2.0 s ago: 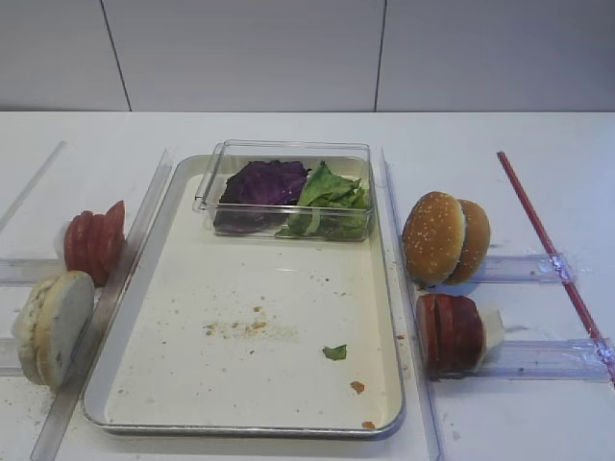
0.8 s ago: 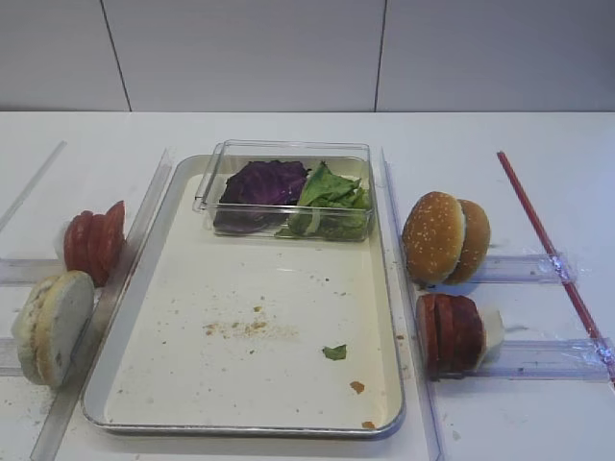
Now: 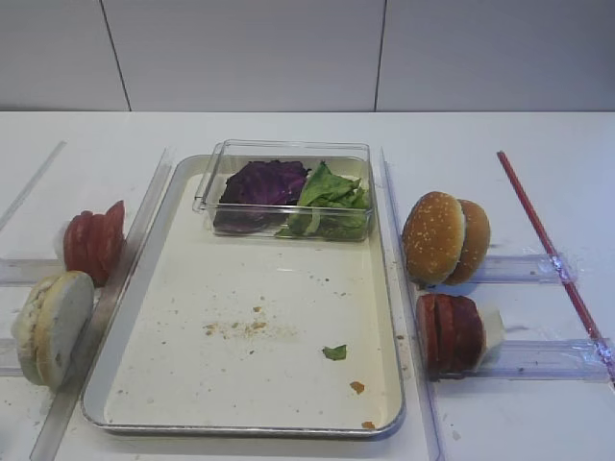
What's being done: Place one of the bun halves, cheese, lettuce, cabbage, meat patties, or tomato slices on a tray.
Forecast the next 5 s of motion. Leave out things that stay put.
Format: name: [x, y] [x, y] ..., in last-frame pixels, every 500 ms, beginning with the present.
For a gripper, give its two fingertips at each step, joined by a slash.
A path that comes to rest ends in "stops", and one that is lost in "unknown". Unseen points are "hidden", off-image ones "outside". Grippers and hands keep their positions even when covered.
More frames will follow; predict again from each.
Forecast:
robot's left gripper: outside outside outside outside/[41, 276] [9, 290]/[87, 296] [29, 290]/[104, 295] [51, 304]/[111, 307] [43, 303]/[103, 308] [48, 301]/[105, 307] [58, 299]/[83, 303] [62, 299]/[71, 300]

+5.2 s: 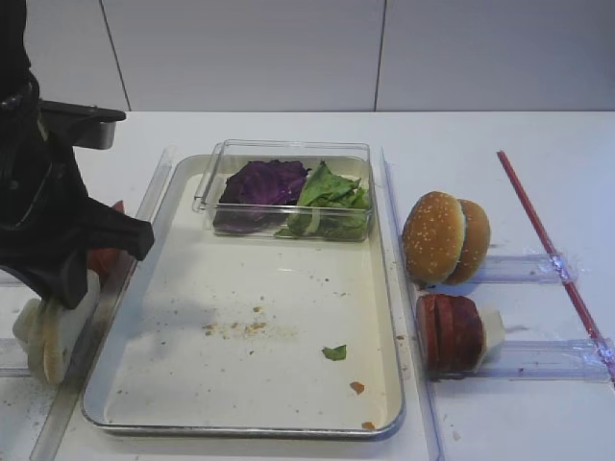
pale bottom bun half: [69, 326] [69, 326] [69, 326] [69, 325] [65, 320] [69, 311] [97, 309] [195, 326] [248, 304] [265, 300] [277, 307]
robot's left gripper: [63, 299]/[71, 300] [63, 299]/[71, 300] [63, 299]/[70, 300] [63, 299]/[70, 300] [57, 289]/[64, 290] [48, 276]/[55, 277] [73, 278]/[80, 278] [176, 298]/[182, 297] [238, 281]/[242, 280] [249, 271]/[254, 269] [249, 283]/[253, 282]

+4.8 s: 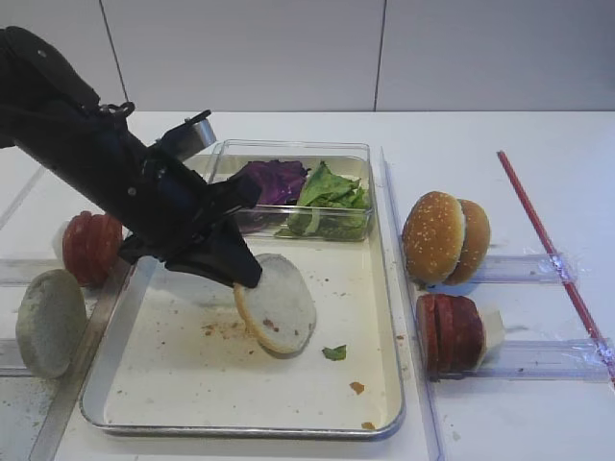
pale bottom bun half: [275, 303] [280, 313] [283, 318] stops
robot's left gripper: [250, 284]/[254, 282] [238, 283]/[252, 278] [224, 293]/[251, 283] [189, 254]/[223, 246] [159, 230]/[196, 228] [89, 187]/[130, 188] outside/[4, 207] outside outside outside outside

